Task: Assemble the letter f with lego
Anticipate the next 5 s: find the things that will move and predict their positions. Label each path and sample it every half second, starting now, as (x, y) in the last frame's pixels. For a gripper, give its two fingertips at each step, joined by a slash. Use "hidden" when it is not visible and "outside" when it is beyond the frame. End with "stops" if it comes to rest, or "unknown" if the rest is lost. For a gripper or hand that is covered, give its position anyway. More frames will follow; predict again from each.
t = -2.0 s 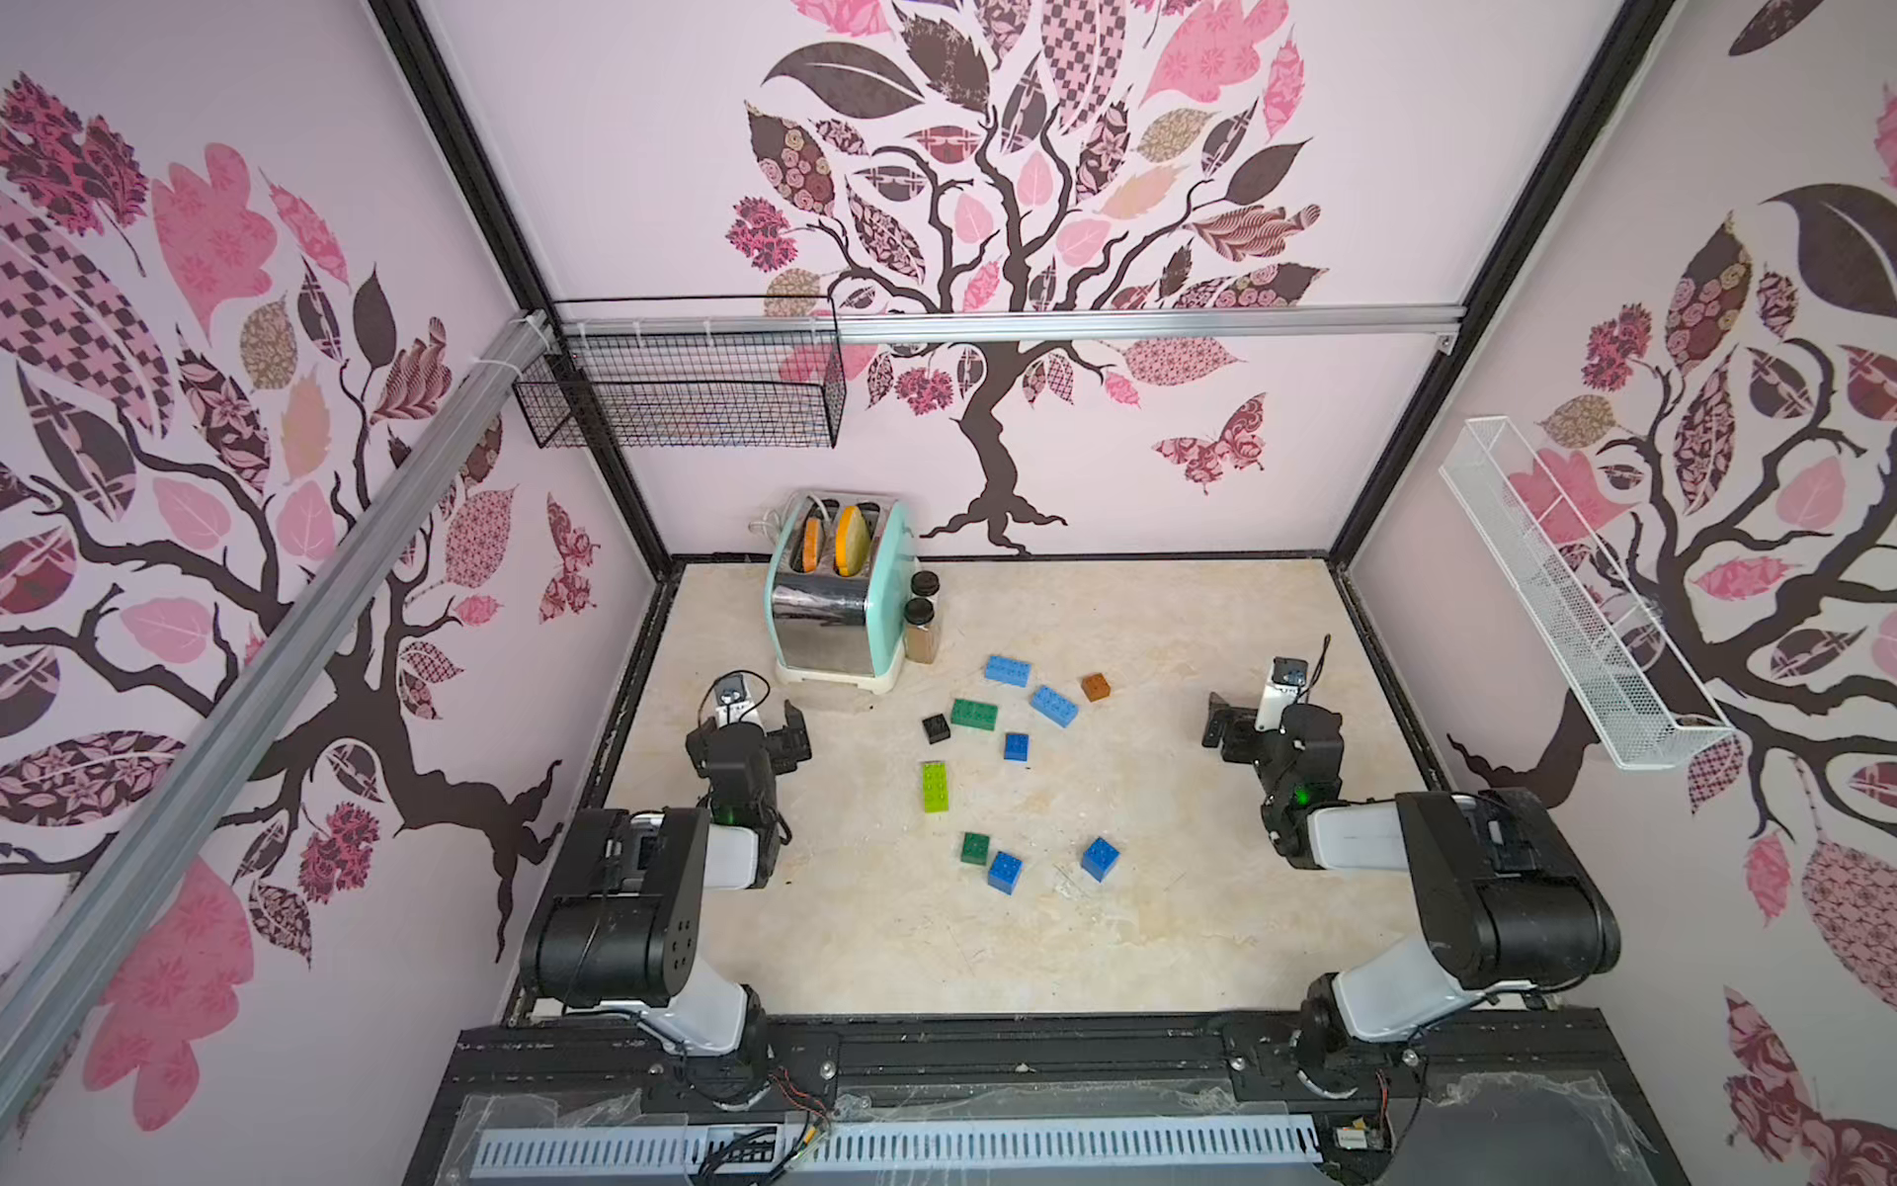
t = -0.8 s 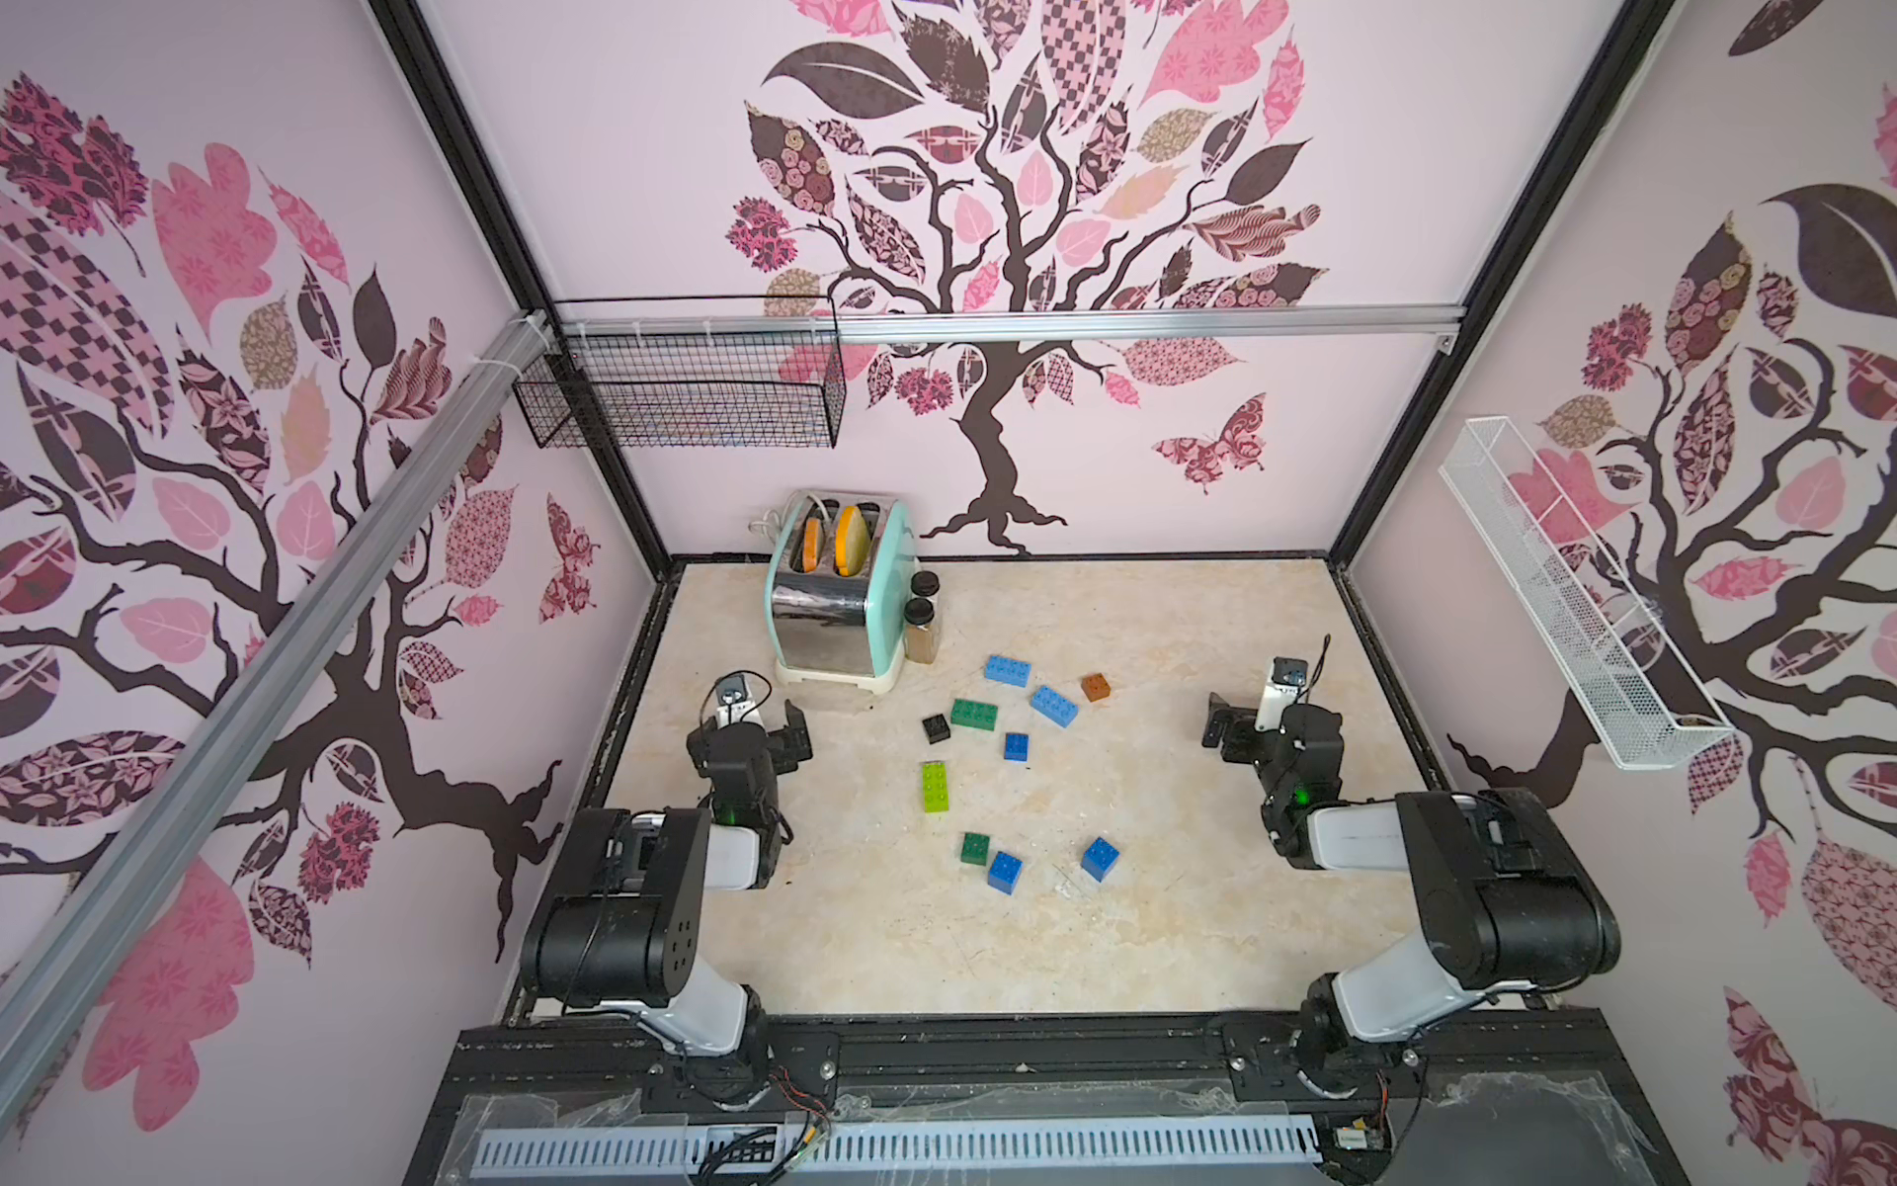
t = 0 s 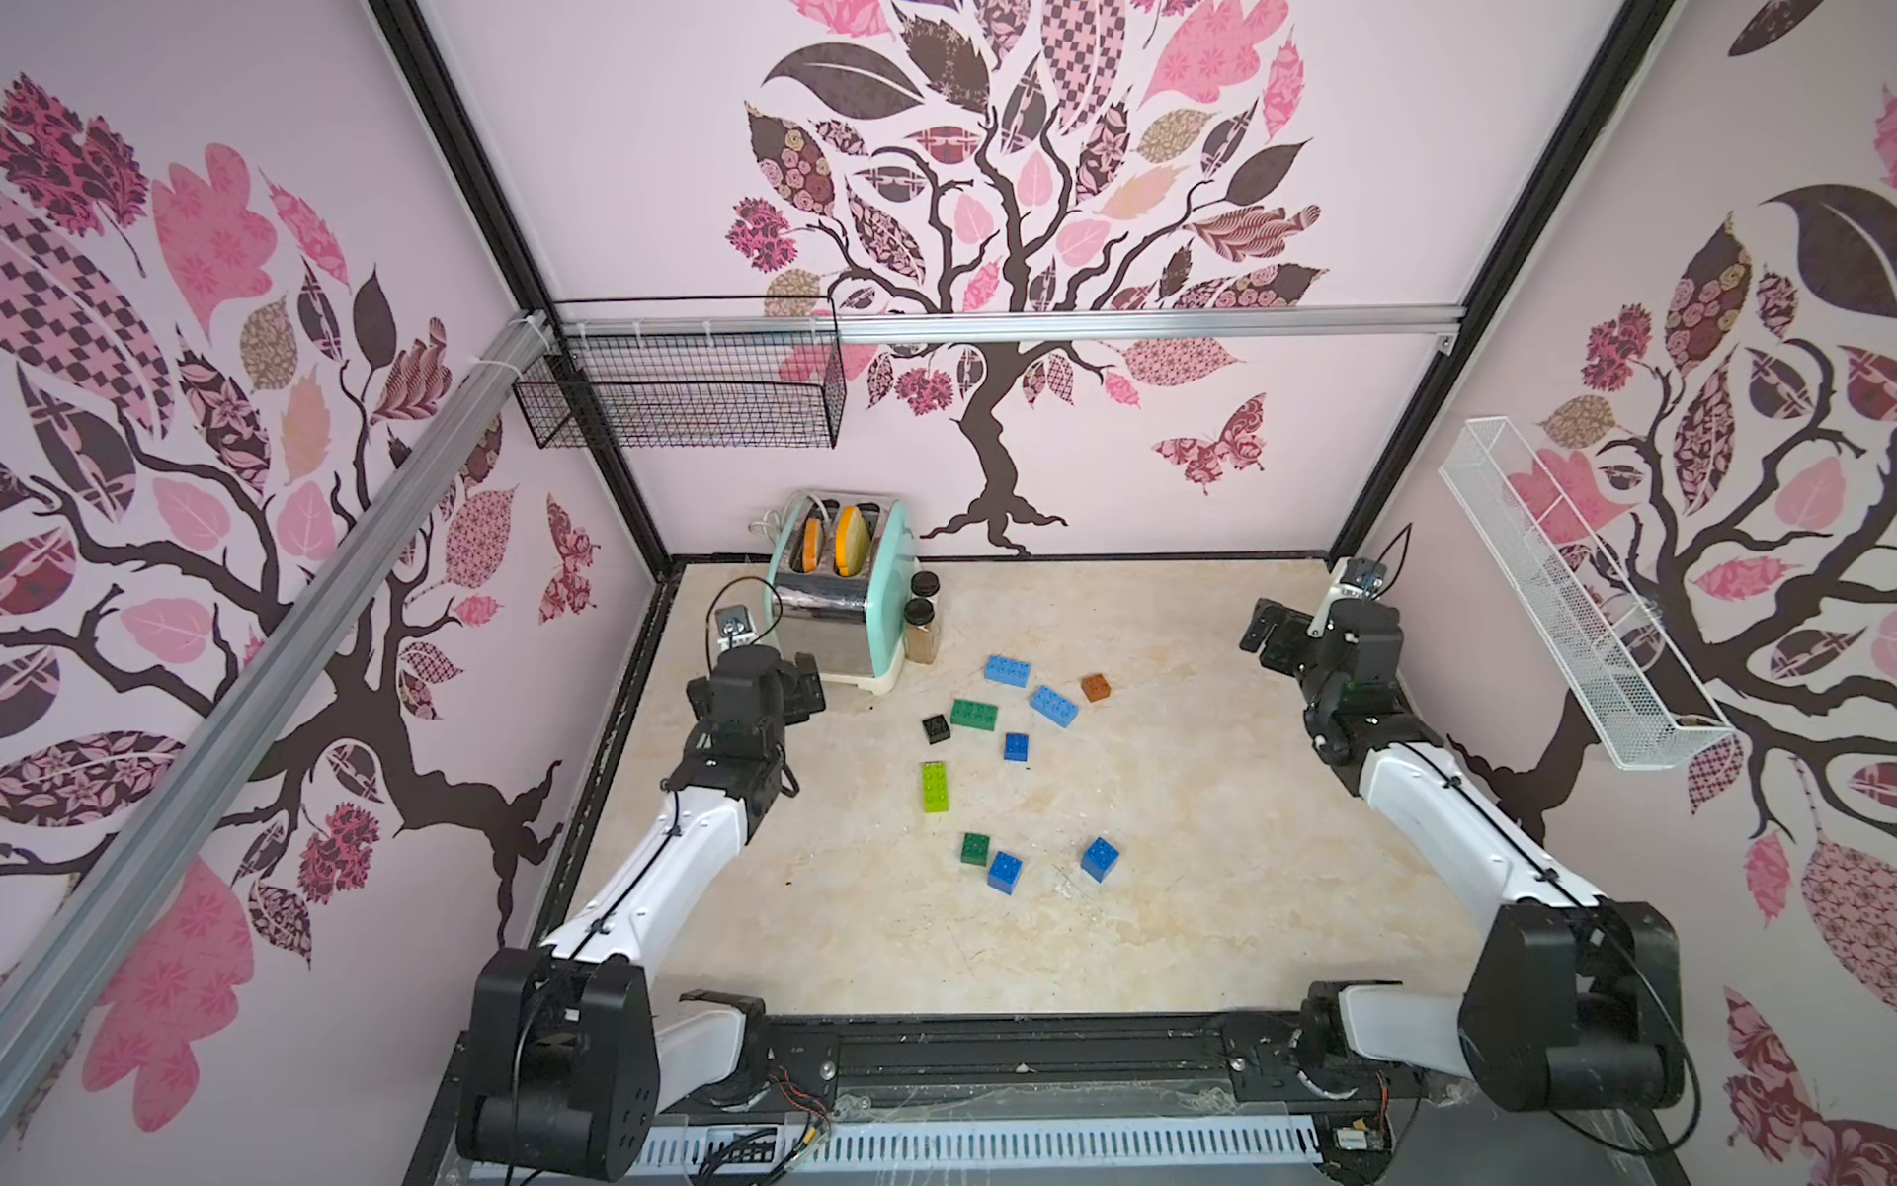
small blue lego brick: (1005, 872) (1005, 872) (1005, 872) hidden hidden (1005, 872) (1029, 836) (1007, 811) stops
robot's left gripper: (722, 673)/(799, 655) (807, 736)/(880, 712) (929, 841)/(996, 860) (975, 863)/(1018, 881) (987, 863)/(1022, 878) (996, 862)/(1020, 871) (1020, 822)/(1044, 829) (993, 802)/(1017, 803) (990, 805)/(1014, 804) (983, 804)/(1020, 802) (901, 774)/(980, 769)
robot's right gripper: (1258, 602)/(1330, 626) (1228, 662)/(1296, 698) (1169, 783)/(1245, 804) (1161, 788)/(1234, 811) (1166, 795)/(1239, 819) (1167, 795)/(1239, 818) (1161, 796)/(1233, 819) (1150, 776)/(1221, 801) (1147, 775)/(1218, 799) (1141, 768)/(1211, 793) (1070, 699)/(1134, 727)

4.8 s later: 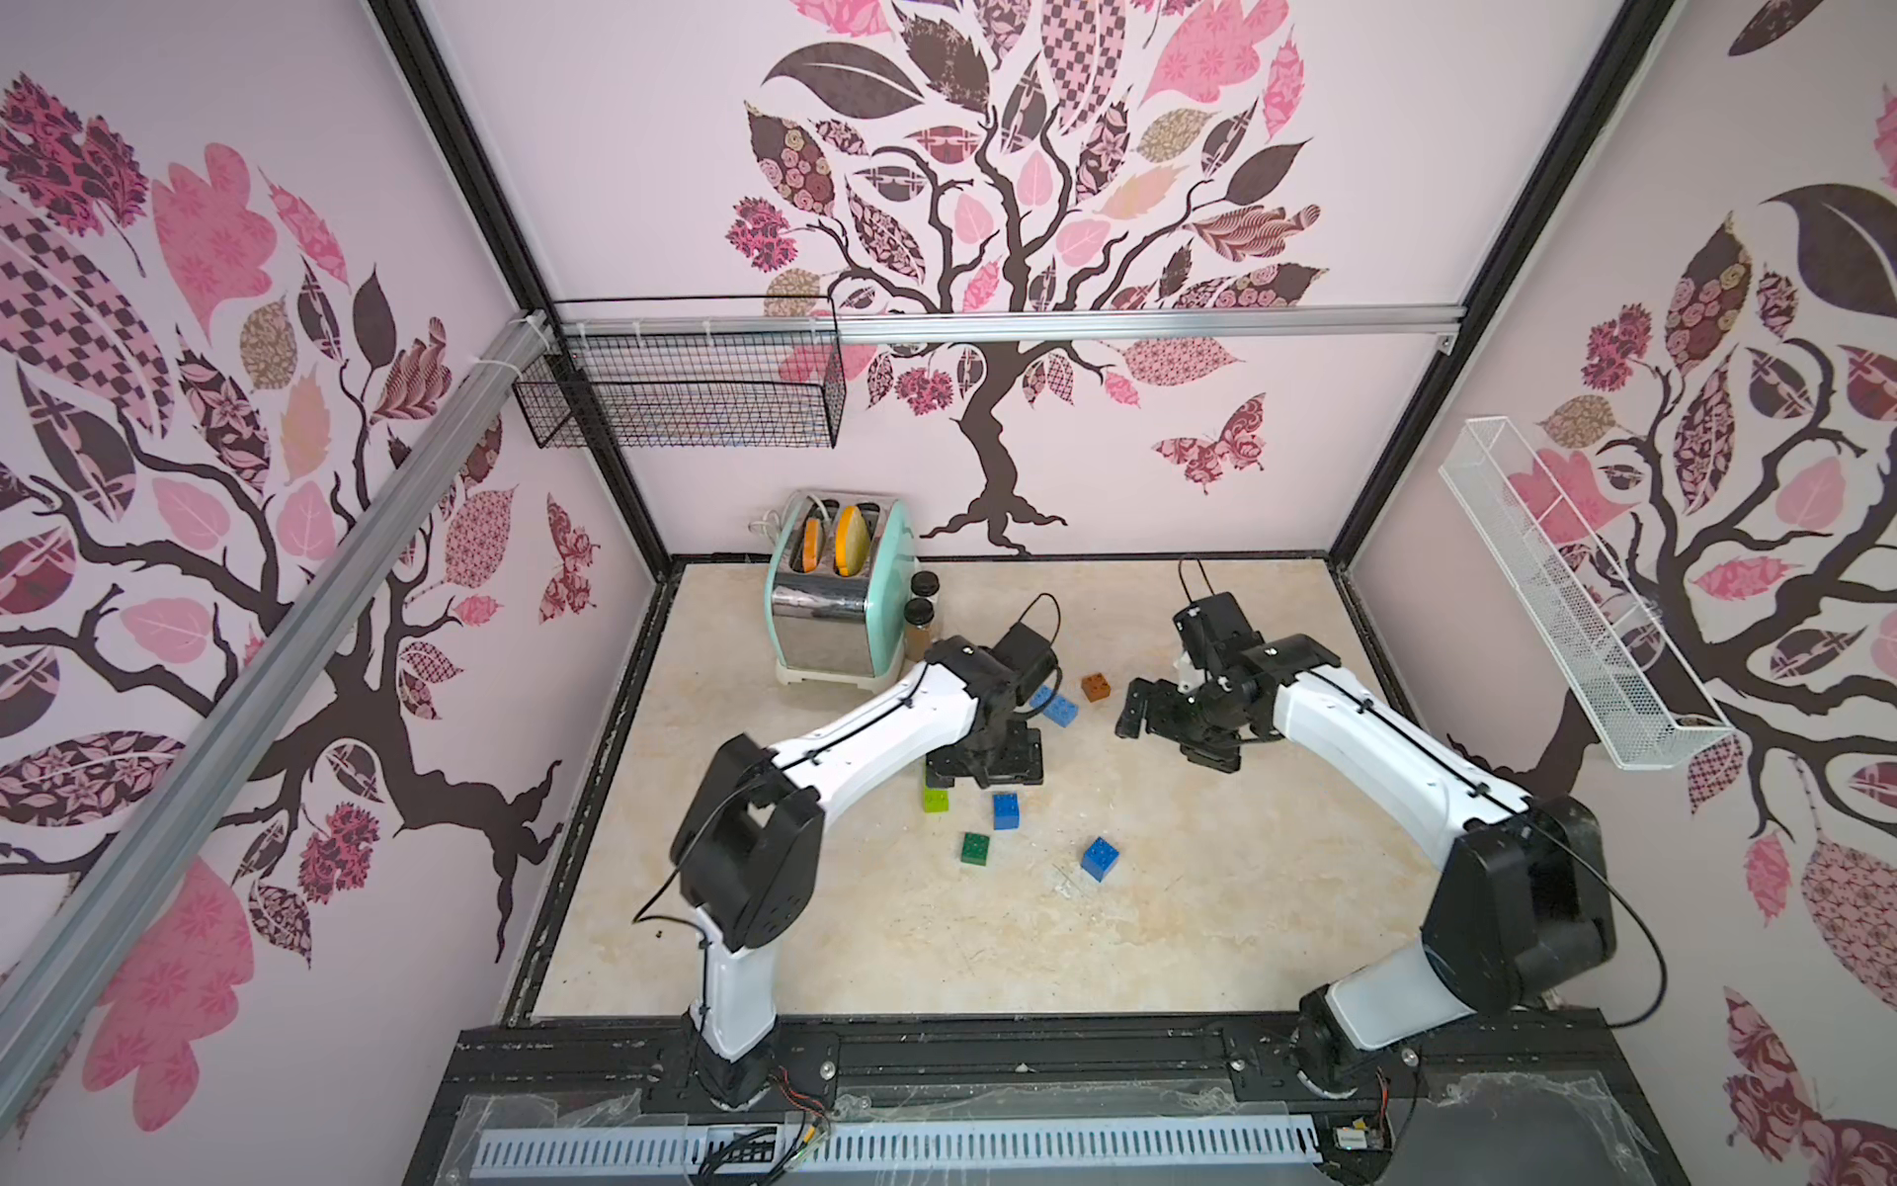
robot's left gripper: (949, 778)/(1019, 775) (857, 807)/(936, 799) (840, 808)/(916, 793) (838, 805)/(912, 791) (837, 812)/(910, 798) (833, 812)/(907, 798) (831, 826)/(903, 807) (861, 810)/(924, 788) (863, 839)/(922, 815) stops
robot's right gripper: (1113, 728)/(1181, 754) (1042, 681)/(1100, 714) (1026, 677)/(1079, 709) (1038, 688)/(1085, 713) (1033, 700)/(1085, 721) (1039, 705)/(1082, 722) (1036, 706)/(1079, 714) (1010, 719)/(1057, 720) (993, 797)/(1040, 792) stops

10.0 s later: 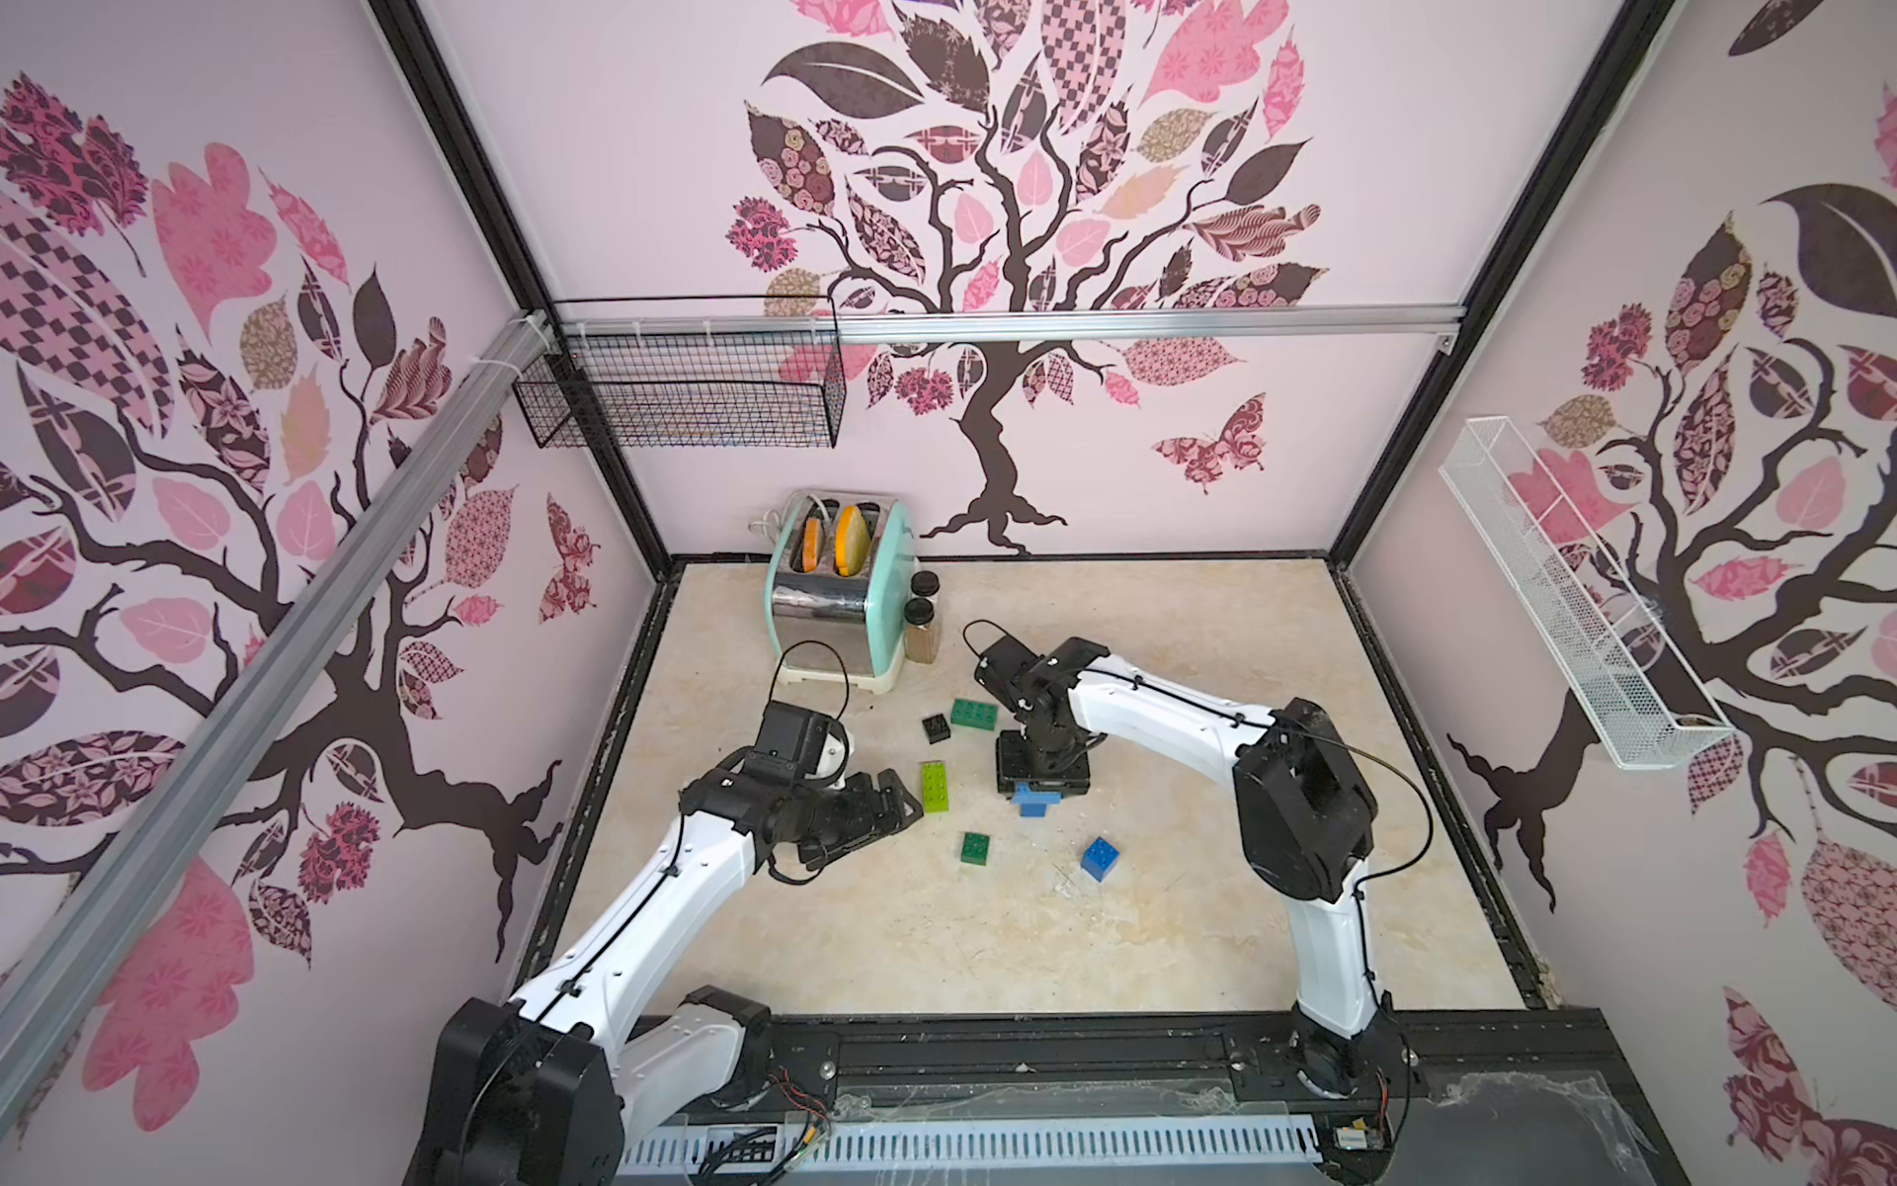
small orange lego brick: hidden hidden hidden hidden (1094, 685) (1094, 685) (1094, 685) (1097, 688) (1099, 693) (1094, 702) (1068, 721)
robot's left gripper: (861, 840)/(921, 813) (861, 840)/(920, 813) (860, 840)/(920, 812) (870, 854)/(929, 827) (878, 856)/(940, 834) (873, 858)/(936, 837) (868, 857)/(931, 835) (867, 857)/(930, 835) (865, 859)/(928, 836) (880, 842)/(940, 821) (900, 836)/(950, 812)
robot's right gripper: (1009, 793)/(1057, 794) (1005, 793)/(1059, 794) (996, 769)/(1054, 771) (1037, 691)/(1105, 702) (1059, 670)/(1114, 682) (1062, 677)/(1114, 684) (1076, 684)/(1118, 687) (1082, 686)/(1112, 687) (1083, 687)/(1107, 688) (1082, 698)/(1102, 698) (1052, 701)/(1074, 700)

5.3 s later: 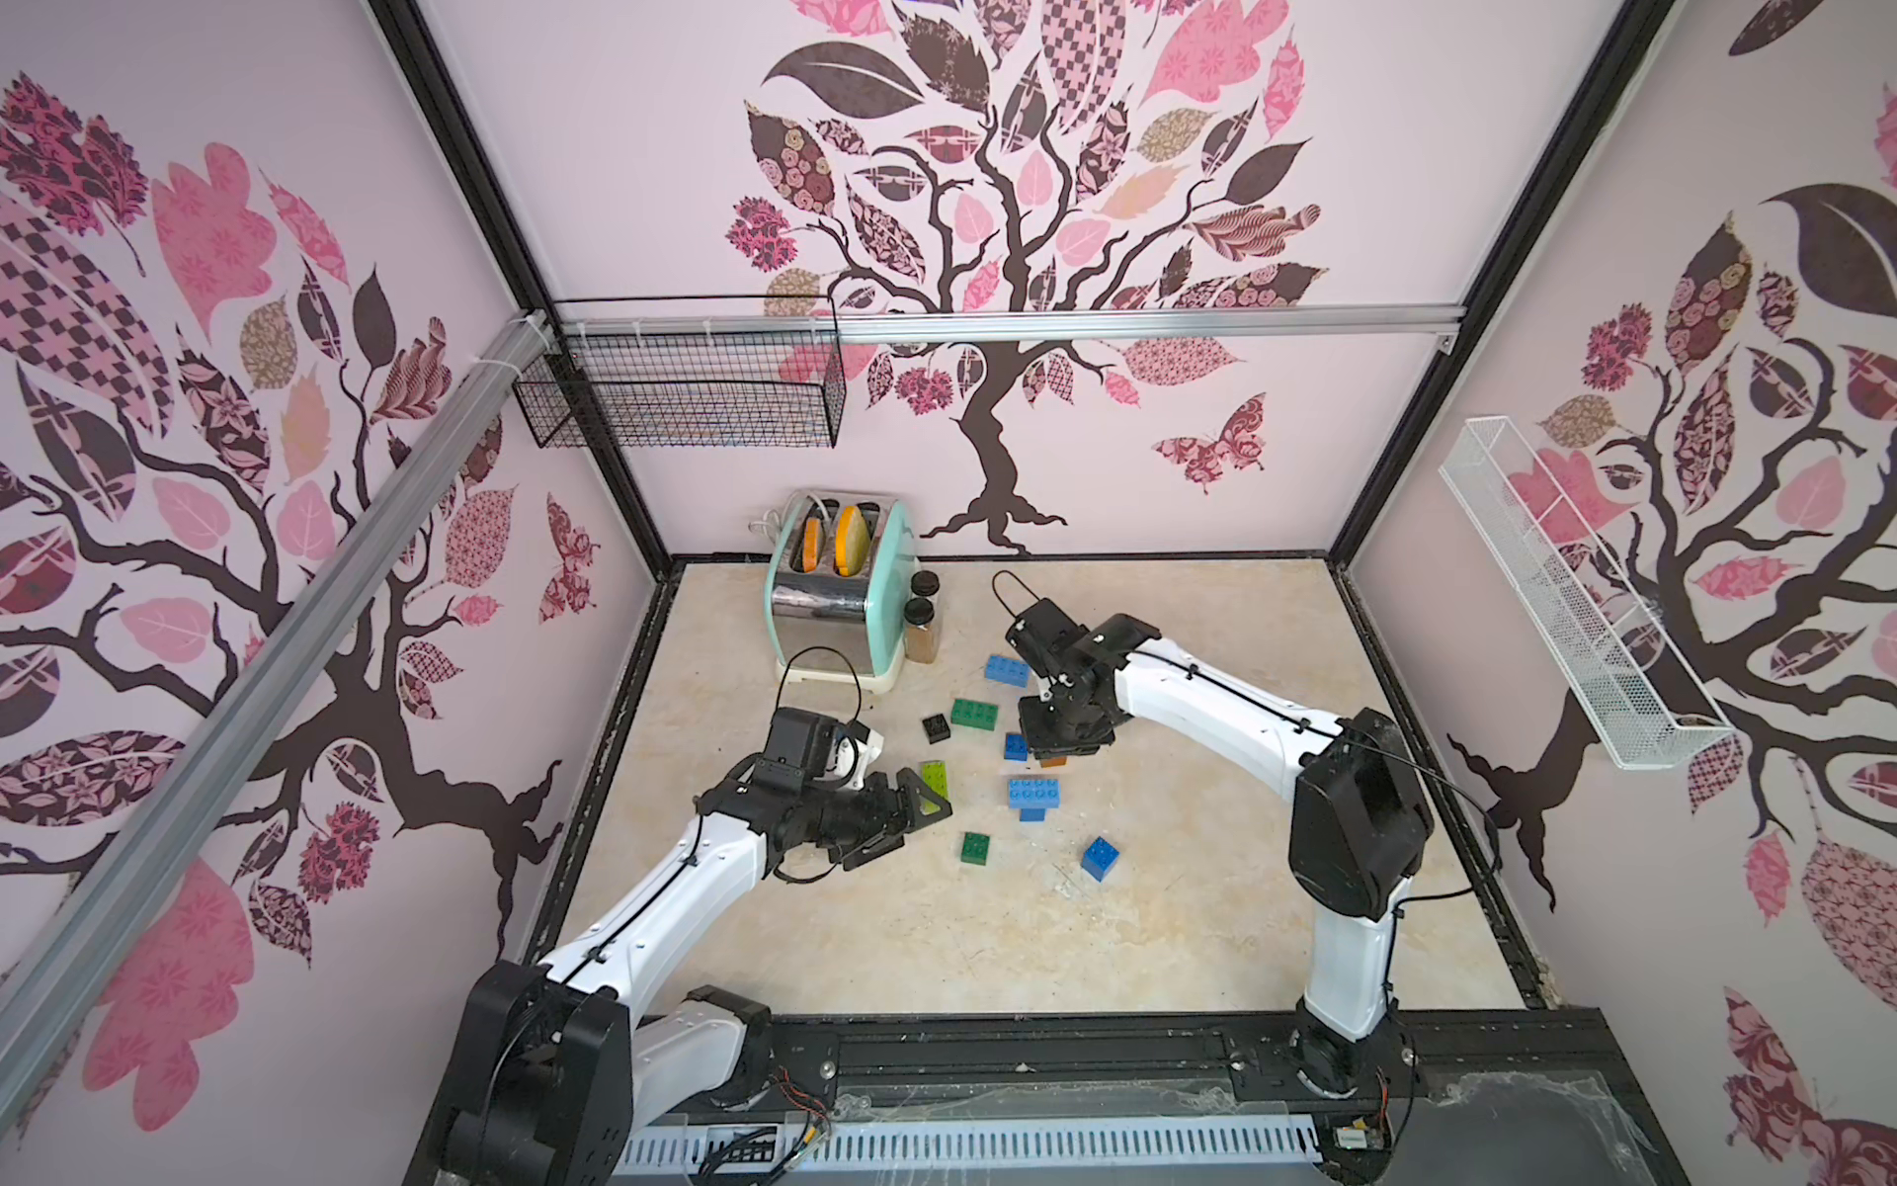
small orange lego brick: (1049, 753) (1043, 783) stops
robot's left gripper: (904, 841)/(950, 812) (922, 831)/(960, 799) (932, 822)/(967, 790) (947, 813)/(978, 785) (957, 813)/(987, 787) stops
robot's right gripper: (1037, 751)/(1059, 749) (1026, 780)/(1049, 779) stops

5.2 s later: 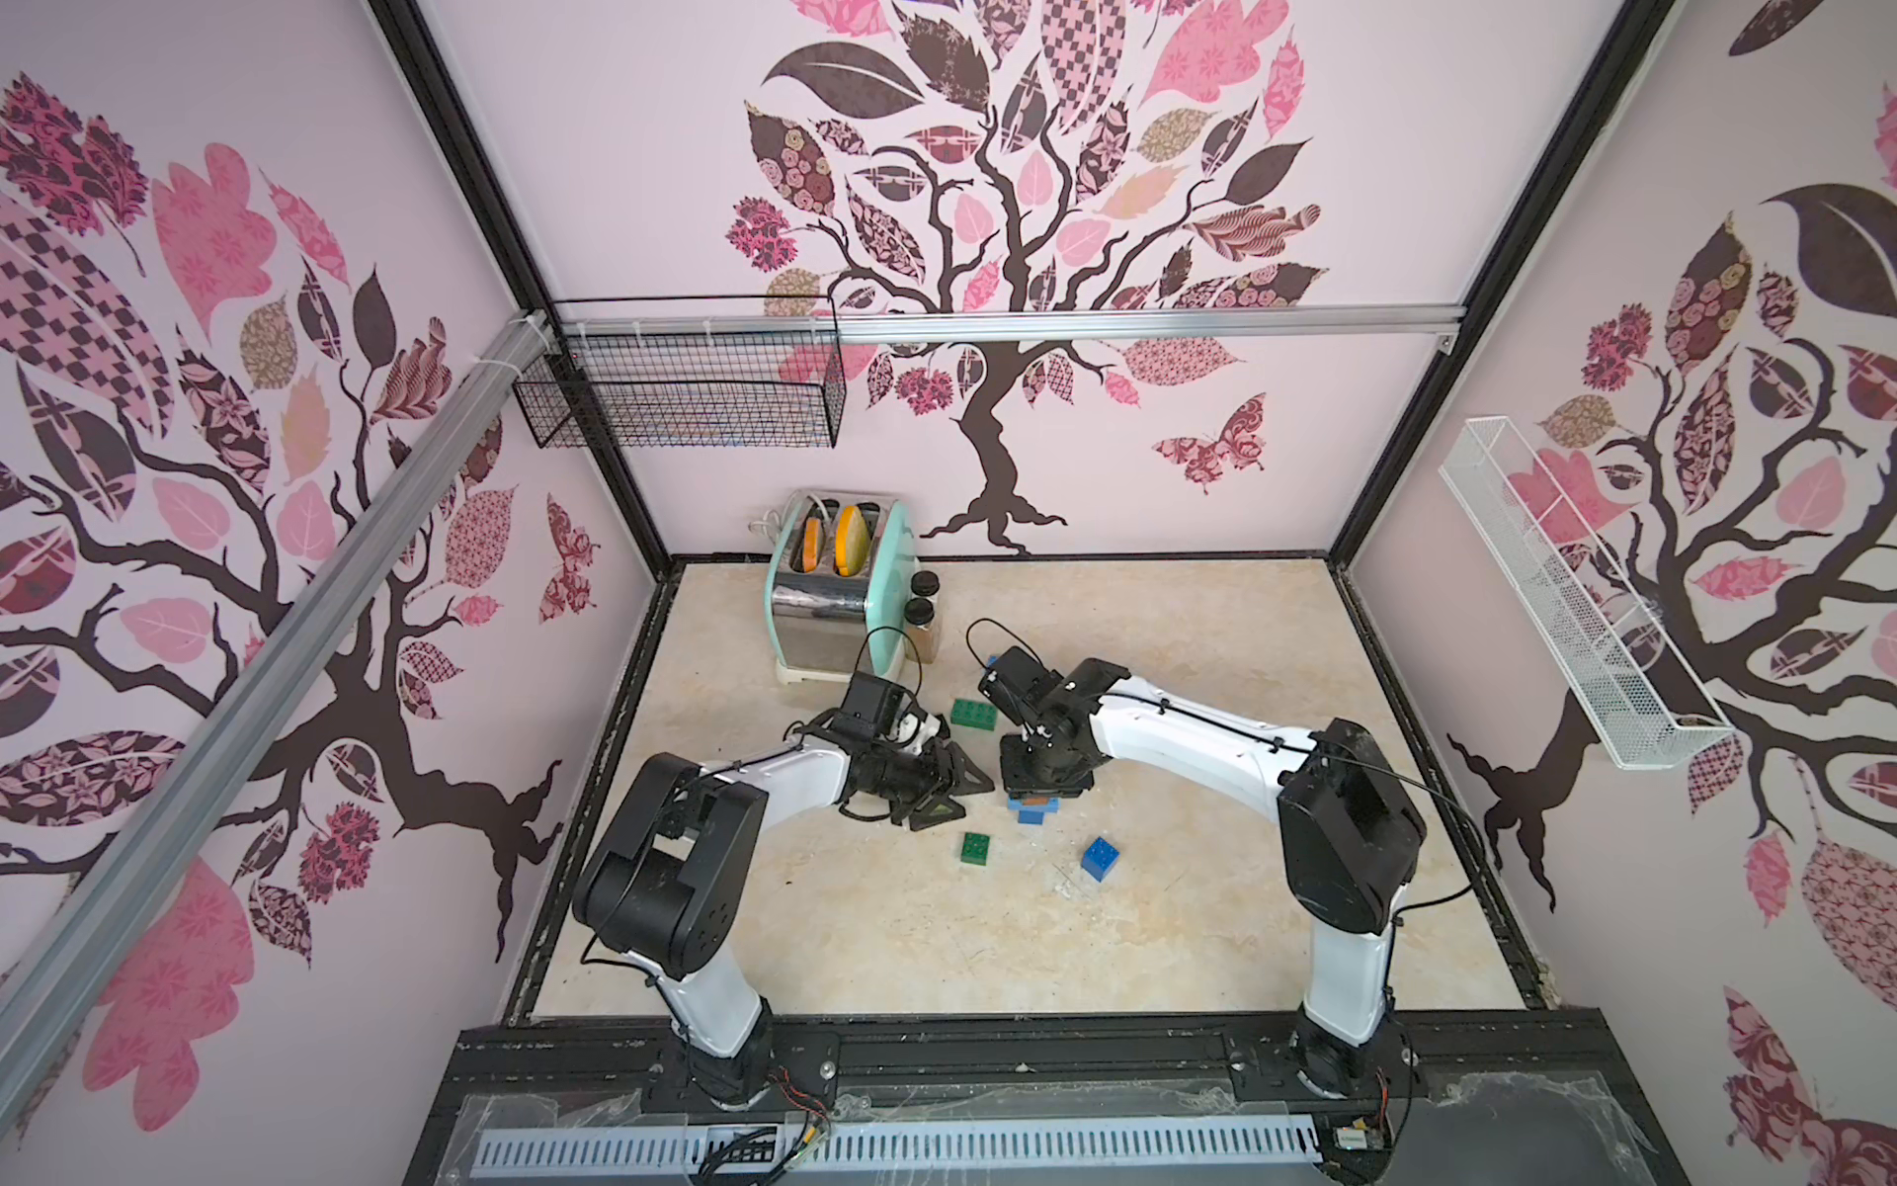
robot's left gripper: (965, 812)/(992, 787) (965, 812)/(992, 787) (965, 812)/(992, 787) (965, 812)/(992, 787) (965, 812)/(992, 787) (957, 819)/(986, 796) (941, 820)/(975, 803) (923, 822)/(970, 799) stops

